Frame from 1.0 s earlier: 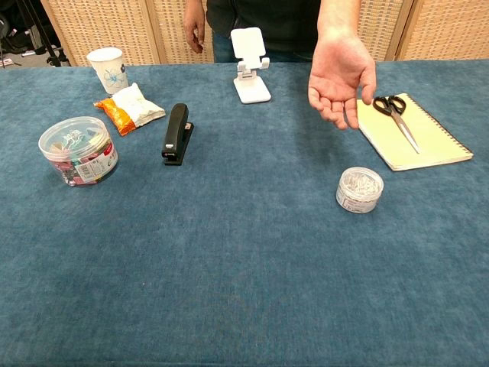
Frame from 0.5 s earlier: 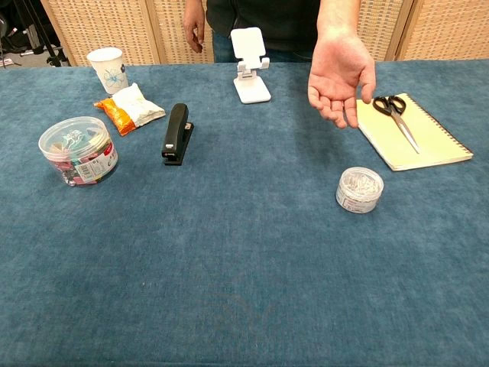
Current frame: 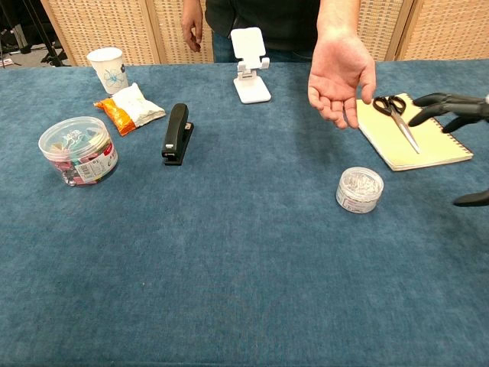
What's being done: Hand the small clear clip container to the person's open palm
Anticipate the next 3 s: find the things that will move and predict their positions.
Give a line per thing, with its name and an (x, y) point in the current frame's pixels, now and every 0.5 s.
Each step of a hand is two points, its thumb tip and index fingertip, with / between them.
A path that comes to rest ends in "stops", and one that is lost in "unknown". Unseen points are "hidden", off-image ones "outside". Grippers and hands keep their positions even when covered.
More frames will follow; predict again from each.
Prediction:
small clear clip container: (359, 190) (359, 190) (358, 188) (366, 151) (353, 73) (338, 86) (336, 91)
black and white robot hand: (454, 203)/(410, 125) (387, 204)/(355, 146) (364, 201)/(348, 161) (374, 164)/(359, 121) (354, 85)/(346, 46) (337, 98)/(332, 62) (405, 59)/(403, 18)
human hand on the right: (367, 102)/(355, 128) (362, 110)/(349, 134) (359, 111)/(347, 135) (359, 108)/(348, 133) (359, 108)/(348, 131) (361, 106)/(353, 115) (359, 107)/(351, 118)

